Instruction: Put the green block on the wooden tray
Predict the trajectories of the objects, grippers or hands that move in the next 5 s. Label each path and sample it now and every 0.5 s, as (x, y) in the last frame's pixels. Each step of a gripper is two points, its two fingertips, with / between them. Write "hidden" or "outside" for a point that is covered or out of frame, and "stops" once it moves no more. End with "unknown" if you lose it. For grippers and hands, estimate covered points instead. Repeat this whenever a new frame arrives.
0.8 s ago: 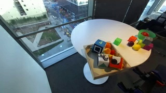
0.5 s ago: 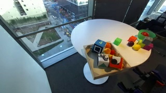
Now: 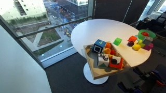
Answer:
gripper: outside outside outside/(159, 34) (154, 31)/(146, 34) (144, 33)/(137, 36) (142, 33)/(135, 37) (141, 34)/(134, 37) (137, 35)/(130, 38) (131, 36)/(124, 39) (127, 37)/(120, 40) (125, 38)/(119, 41)

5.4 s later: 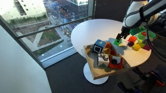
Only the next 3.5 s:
green block: (118, 42) (118, 41) (118, 40) (117, 38) (116, 36) (114, 37) (111, 42) (109, 46)
gripper: (124, 39)/(118, 42) (123, 41)/(119, 43) (121, 40)/(120, 40) (121, 39)/(121, 39) (120, 37)/(120, 37) (117, 37)/(117, 37) (115, 41)/(115, 41) (114, 47)/(114, 47)

